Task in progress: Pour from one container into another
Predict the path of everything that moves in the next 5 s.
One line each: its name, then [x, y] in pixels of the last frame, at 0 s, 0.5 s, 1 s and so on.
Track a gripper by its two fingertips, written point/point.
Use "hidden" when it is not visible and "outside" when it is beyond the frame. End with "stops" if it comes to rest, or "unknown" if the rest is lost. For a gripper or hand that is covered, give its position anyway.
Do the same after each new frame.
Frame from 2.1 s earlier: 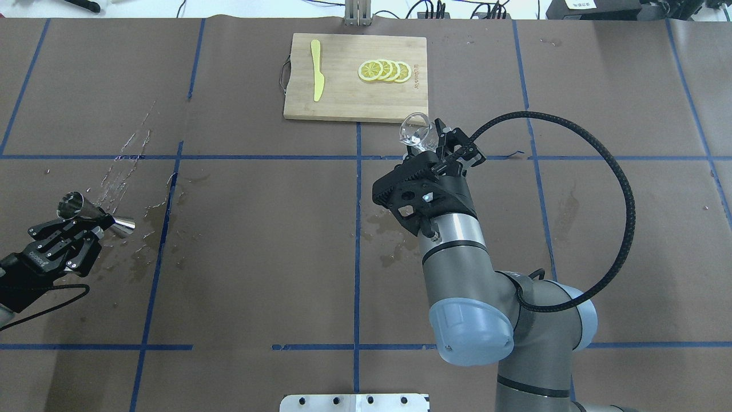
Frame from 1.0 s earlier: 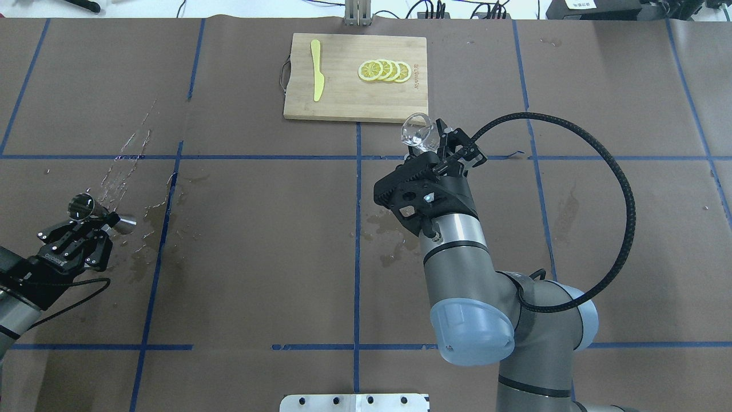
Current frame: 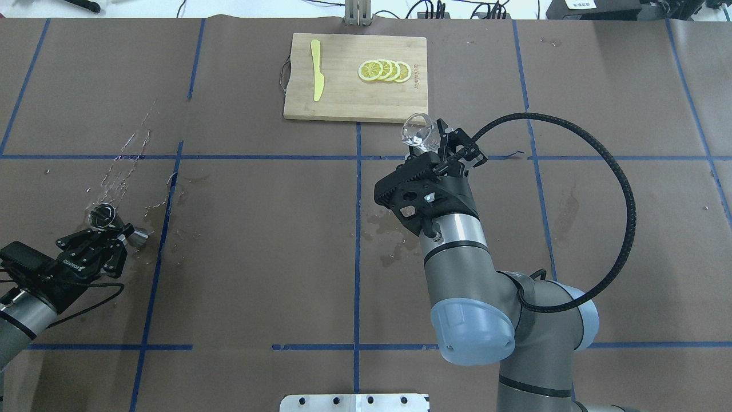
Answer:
robot's left gripper: [123, 223]/[131, 226] [128, 223]/[136, 227] [131, 223]/[139, 227] [133, 223]/[141, 227] [133, 224]/[141, 228] [133, 224]/[141, 228] [134, 224]/[142, 227] [134, 223]/[142, 227] [134, 224]/[142, 227] [128, 224]/[146, 232] [126, 224]/[147, 233]

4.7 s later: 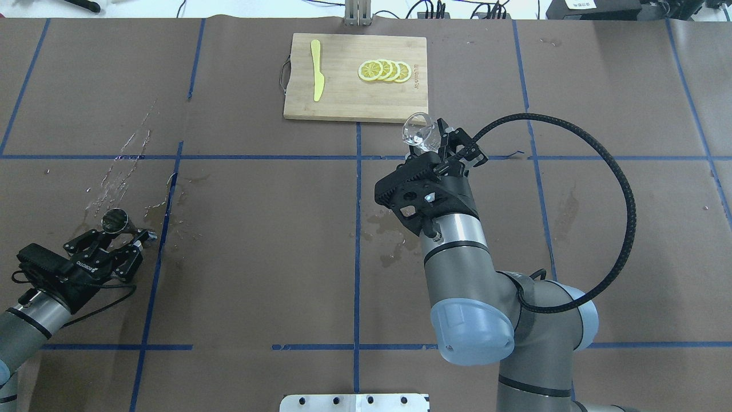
robot's left gripper: [127, 224]/[147, 233] [122, 223]/[149, 236] [111, 214]/[149, 230] [106, 202]/[144, 216] [102, 192]/[142, 209] [93, 161]/[132, 188] [38, 111]/[76, 148] outside outside outside outside

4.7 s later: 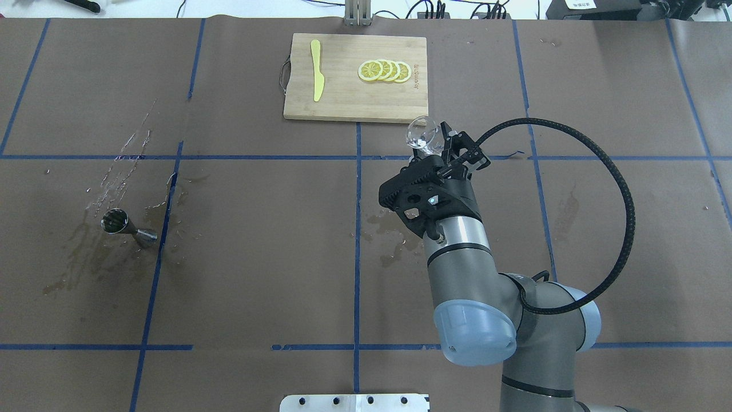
small clear glass beaker: [423, 135] [427, 137] [430, 139] [451, 147] [495, 165] [539, 183] [567, 202] [572, 224] [573, 232] [572, 237] [567, 238]
robot's right gripper: [416, 138]/[441, 122] [416, 138]/[441, 123] [420, 139]/[446, 125] [427, 143]/[454, 130] [473, 159]/[501, 151] [524, 179]/[550, 177] [545, 200]/[569, 201] [549, 218]/[572, 219] [551, 225]/[573, 226] [551, 229]/[574, 230] [544, 230]/[566, 231]

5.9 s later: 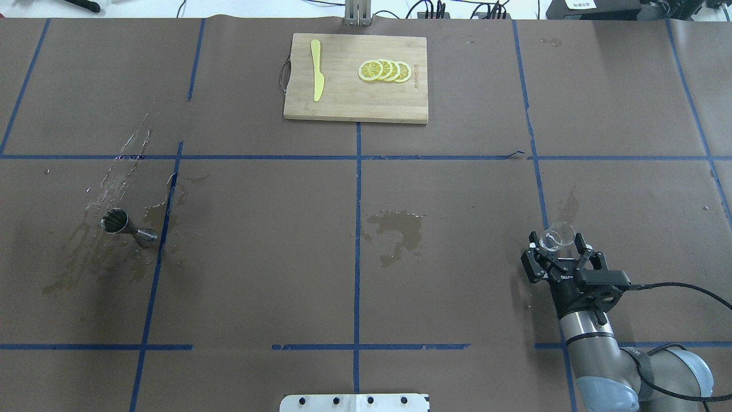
robot's right gripper: [530, 229]/[571, 231] [536, 218]/[580, 219] [539, 200]/[586, 200] [568, 155]/[615, 154] [646, 128]/[697, 119] outside outside outside outside outside outside

